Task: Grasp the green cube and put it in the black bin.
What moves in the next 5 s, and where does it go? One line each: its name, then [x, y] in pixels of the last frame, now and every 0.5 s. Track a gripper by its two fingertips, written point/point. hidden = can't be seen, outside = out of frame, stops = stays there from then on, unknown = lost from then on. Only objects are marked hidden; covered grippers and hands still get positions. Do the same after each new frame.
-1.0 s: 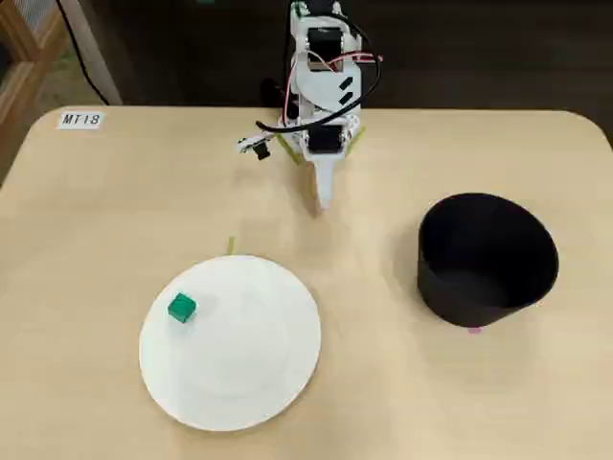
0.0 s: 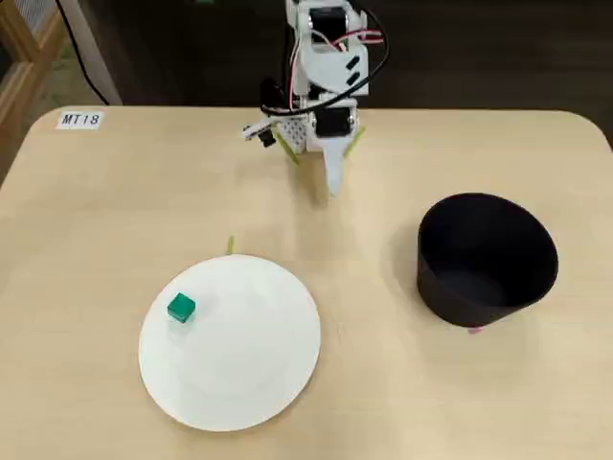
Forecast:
green cube: [182, 308] [182, 308] [182, 308] [182, 308] [182, 308] [182, 308] [188, 303] [190, 295] [306, 259] [488, 220] [496, 237]
white robot gripper: [333, 195]/[332, 189] [292, 242]/[292, 235] [247, 287]/[249, 279] [189, 324]/[195, 312] [157, 338]/[188, 299] [154, 341]/[192, 292] [170, 327]/[196, 292] [180, 314]/[197, 288] [309, 277]/[304, 256] [509, 234]/[475, 221] [517, 247]/[483, 235]

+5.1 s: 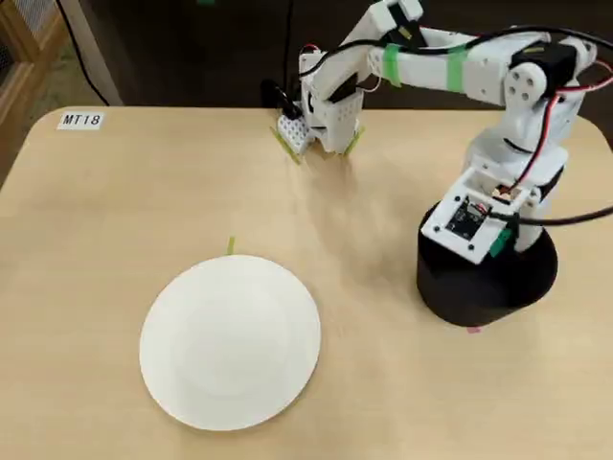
green cube: [497, 241] [468, 302] stops
white robot gripper: [519, 250]/[485, 238] [468, 226]/[457, 221] [324, 160]/[324, 151] [330, 187]/[330, 179] [326, 205]/[326, 198] [323, 211]/[323, 203] stops

